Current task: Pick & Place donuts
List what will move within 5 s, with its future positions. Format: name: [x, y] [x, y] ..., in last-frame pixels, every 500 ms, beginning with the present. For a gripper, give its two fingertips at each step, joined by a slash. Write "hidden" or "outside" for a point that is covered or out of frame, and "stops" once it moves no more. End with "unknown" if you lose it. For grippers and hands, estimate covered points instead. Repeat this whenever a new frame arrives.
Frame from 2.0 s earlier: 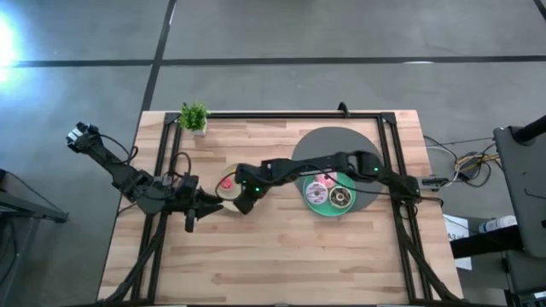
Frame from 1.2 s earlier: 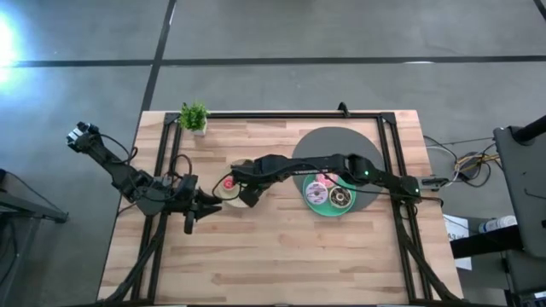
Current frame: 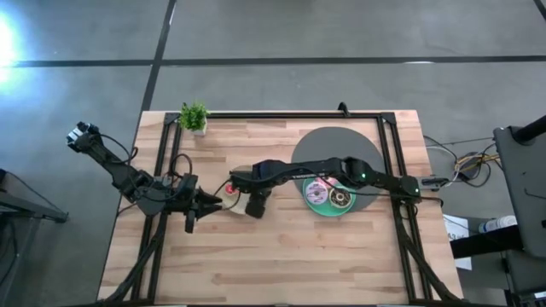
robot's left gripper: [221, 201]/[221, 205] [221, 201]/[221, 205] [221, 200]/[221, 205] [216, 198]/[215, 203] [205, 174]/[205, 178] [203, 164]/[204, 168] [208, 167]/[208, 171] stops
robot's right gripper: [257, 199]/[259, 194] [255, 205]/[255, 195] [253, 205]/[253, 195] [292, 204]/[295, 194] [321, 195]/[323, 186] [342, 184]/[341, 175] [351, 183]/[349, 176] [344, 188]/[343, 181] [347, 187]/[344, 179] [345, 179]/[344, 172] [344, 180]/[343, 173]

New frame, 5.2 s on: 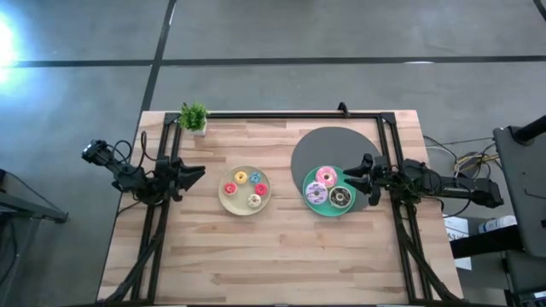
robot's left gripper: [207, 171]/[207, 174] [207, 171]/[207, 174] [207, 171]/[207, 174] [206, 171]/[207, 174] [212, 182]/[210, 188] [216, 180]/[215, 185] [216, 185]/[215, 190] stops

